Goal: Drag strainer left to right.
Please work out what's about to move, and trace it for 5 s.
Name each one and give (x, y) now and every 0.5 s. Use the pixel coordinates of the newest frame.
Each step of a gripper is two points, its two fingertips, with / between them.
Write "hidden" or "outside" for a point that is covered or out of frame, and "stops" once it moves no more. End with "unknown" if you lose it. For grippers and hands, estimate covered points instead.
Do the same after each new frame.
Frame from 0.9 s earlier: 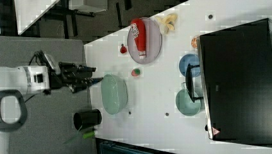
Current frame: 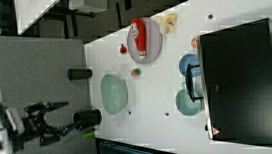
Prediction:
green oval strainer: (114, 94) (114, 94) (114, 94) (115, 95) (116, 95) (118, 96) (121, 95) (130, 92) (140, 90) (150, 88) (157, 87)
black robot gripper: (68, 103)/(79, 123) (82, 101)/(90, 118) (95, 98)/(100, 113) (105, 95)/(109, 110) (112, 90)/(116, 107) (119, 87)/(123, 105) (125, 86)/(127, 104) (134, 82)/(137, 101) (145, 80)/(149, 100) (157, 79)/(160, 100) (165, 77)/(168, 98)

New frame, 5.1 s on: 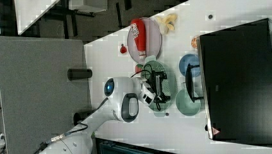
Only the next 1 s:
black robot gripper: (167, 76)/(170, 98) (156, 80)/(163, 96) (114, 82)/(123, 99)

